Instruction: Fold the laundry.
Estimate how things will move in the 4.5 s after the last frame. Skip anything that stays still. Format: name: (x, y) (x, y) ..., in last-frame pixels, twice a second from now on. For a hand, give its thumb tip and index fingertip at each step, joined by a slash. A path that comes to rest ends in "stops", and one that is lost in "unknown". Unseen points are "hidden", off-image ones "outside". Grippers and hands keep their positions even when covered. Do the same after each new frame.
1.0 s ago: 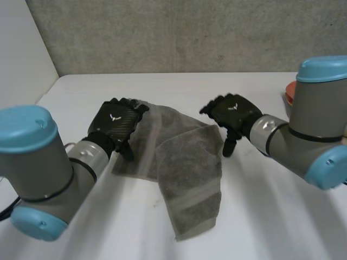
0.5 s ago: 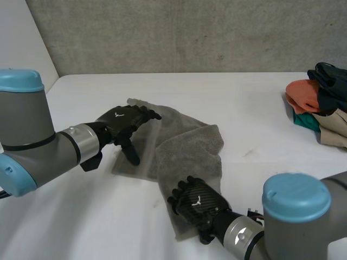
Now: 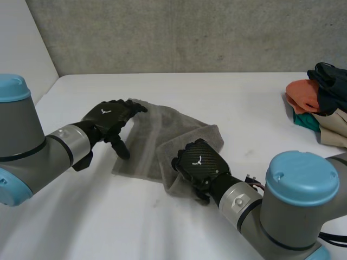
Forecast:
grey towel: (168, 149) (168, 149) (168, 118) (178, 112) (195, 123) (206, 152) (202, 150) (202, 142) (201, 133) (201, 128)
left robot hand: (126, 157)/(146, 110) (123, 165)/(141, 118) (124, 178)/(134, 131) (148, 189)/(154, 141) (124, 148)/(125, 121) (91, 131)/(96, 114) (113, 172)/(127, 140) (84, 136)/(91, 113) (55, 101)/(56, 86) (37, 79)/(34, 70)
right robot hand: (204, 200)/(178, 171) (202, 198)/(179, 170) (204, 76)/(183, 50) (208, 41)/(193, 19) (243, 48)/(232, 33) (271, 97)/(262, 89) (274, 114)/(265, 106) (298, 109)/(289, 101) (322, 105)/(313, 96) (336, 102)/(327, 93)

